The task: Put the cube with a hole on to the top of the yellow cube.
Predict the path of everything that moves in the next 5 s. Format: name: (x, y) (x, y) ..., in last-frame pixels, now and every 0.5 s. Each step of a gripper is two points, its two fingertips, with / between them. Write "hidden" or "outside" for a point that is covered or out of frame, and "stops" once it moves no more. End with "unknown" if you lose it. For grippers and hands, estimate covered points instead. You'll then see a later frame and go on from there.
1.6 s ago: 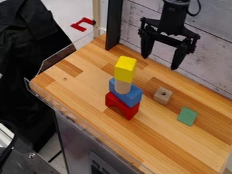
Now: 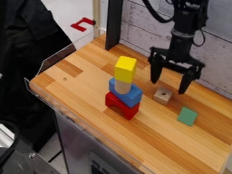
wooden cube with a hole: (163, 96) (163, 96) (163, 96) (164, 91) (165, 71) (163, 34) (141, 23) (131, 32) (127, 42) (125, 52) (124, 60)
black robot gripper: (154, 83)/(181, 93) (150, 90)/(176, 101) (151, 94)/(175, 105) (153, 92)/(173, 99) (155, 73)/(175, 78) (151, 39)/(173, 42) (129, 29)/(152, 32) (118, 37)/(141, 41) (114, 46)/(138, 51) (111, 56)/(135, 61) (109, 63)/(135, 68)

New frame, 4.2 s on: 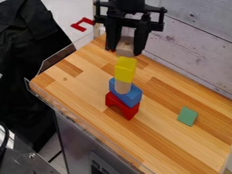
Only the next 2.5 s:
wooden cube with a hole: (125, 46) (124, 56) (125, 62) stops
black robot gripper: (113, 50)/(136, 55) (111, 61)/(134, 65) (108, 64)/(136, 69) (117, 37)/(149, 44) (132, 26)/(166, 33) (155, 35)/(187, 46)

